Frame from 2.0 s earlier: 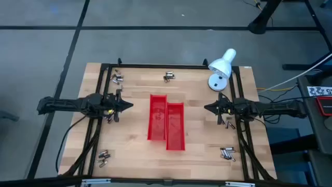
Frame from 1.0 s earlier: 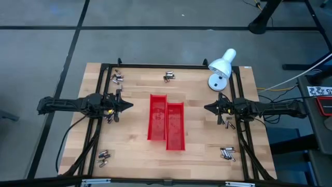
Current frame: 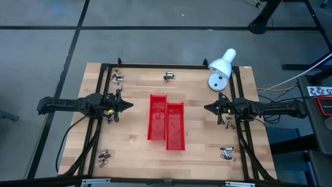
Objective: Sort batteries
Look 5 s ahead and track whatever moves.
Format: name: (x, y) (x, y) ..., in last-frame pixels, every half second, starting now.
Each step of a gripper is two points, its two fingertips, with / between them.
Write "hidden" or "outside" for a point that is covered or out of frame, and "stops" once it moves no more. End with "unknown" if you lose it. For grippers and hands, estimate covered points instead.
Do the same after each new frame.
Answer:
robot's left gripper: (134, 105)/(134, 105) (134, 105)/(134, 105) (134, 104)/(134, 104) (133, 100)/(133, 100) (133, 99)/(133, 99) (141, 97)/(141, 97) (138, 92)/(138, 92) (123, 107)/(123, 107) (115, 120)/(115, 121) (114, 121)/(118, 125) (110, 121)/(115, 124)
robot's right gripper: (204, 108)/(204, 107) (204, 107)/(204, 107) (205, 104)/(205, 103) (207, 94)/(208, 93) (197, 96)/(197, 95) (186, 96)/(186, 95) (184, 101)/(184, 100) (185, 101)/(185, 100) stops

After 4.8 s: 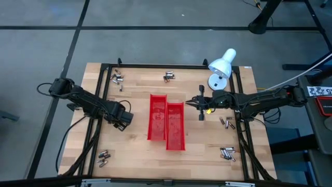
robot's left gripper: (111, 121)/(115, 124) (111, 120)/(115, 124) (114, 121)/(118, 124) (118, 124)/(120, 126) (129, 121)/(129, 122) (155, 108)/(156, 109) (157, 110)/(159, 112) (152, 115)/(154, 119) (125, 144)/(127, 147) (110, 161)/(112, 164) (106, 165)/(108, 168)

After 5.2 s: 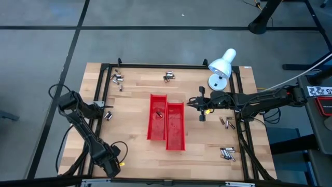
robot's left gripper: (104, 166)/(107, 169) (103, 164)/(106, 166) (104, 163)/(106, 166) (109, 159)/(109, 160) (132, 137)/(133, 138) (156, 109)/(157, 110) (159, 106)/(160, 107) (160, 106)/(161, 109) (150, 106)/(152, 110) (118, 130)/(121, 135) (110, 147)/(113, 152)

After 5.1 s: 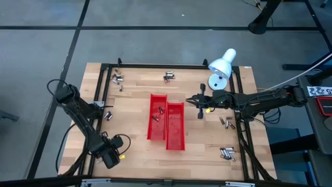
thin silver battery: (101, 161) hidden hidden hidden (97, 177) stops
robot's left gripper: (110, 149)/(112, 154) (107, 151)/(108, 156) (107, 150)/(108, 155) (110, 149)/(110, 150) (130, 138)/(130, 139) (152, 121)/(152, 122) (164, 110)/(165, 111) (161, 101)/(163, 105) (132, 108)/(135, 113) (110, 130)/(114, 133) (100, 142)/(105, 145)

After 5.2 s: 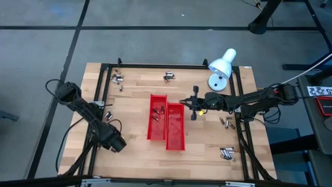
black and copper battery: (162, 110) (162, 110) (162, 110) (162, 110) (162, 110) (162, 110) (162, 110) hidden hidden (162, 117) (162, 117)
black and copper battery: (99, 145) (99, 145) (99, 145) hidden hidden hidden hidden hidden hidden (159, 102) (159, 102)
robot's left gripper: (98, 143)/(103, 146) (98, 145)/(103, 147) (101, 146)/(103, 148) (102, 147)/(103, 147) (112, 144)/(113, 145) (141, 125)/(142, 126) (158, 108)/(159, 109) (159, 110)/(160, 112) (157, 108)/(159, 112) (125, 120)/(127, 124) (112, 132)/(113, 136)
robot's right gripper: (179, 102)/(180, 101) (179, 102)/(180, 101) (179, 101)/(179, 100) (186, 100)/(186, 98) (187, 101)/(187, 100) (189, 101)/(189, 100) (191, 102)/(191, 101) (190, 99)/(190, 98) stops

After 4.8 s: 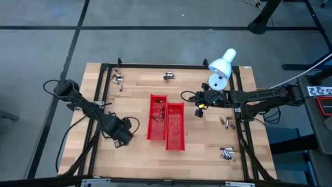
silver battery: (109, 137) hidden hidden hidden hidden (165, 112) (177, 113) (178, 119) (178, 124) stops
robot's left gripper: (117, 129)/(118, 133) (108, 133)/(110, 138) (110, 136)/(111, 140) (112, 138)/(112, 139) (132, 129)/(132, 130) (167, 111)/(168, 113) (181, 114)/(181, 115) (180, 116)/(180, 120) (157, 123)/(157, 128) (122, 146)/(123, 151) (101, 159)/(101, 165)
robot's right gripper: (189, 99)/(189, 98) (189, 99)/(189, 98) (189, 99)/(189, 98) (189, 99)/(189, 98) (189, 99)/(189, 98) (188, 98)/(188, 97) (188, 98)/(188, 97) (189, 100)/(189, 99) (189, 101)/(189, 101) (187, 101)/(188, 101) (181, 105)/(181, 104)

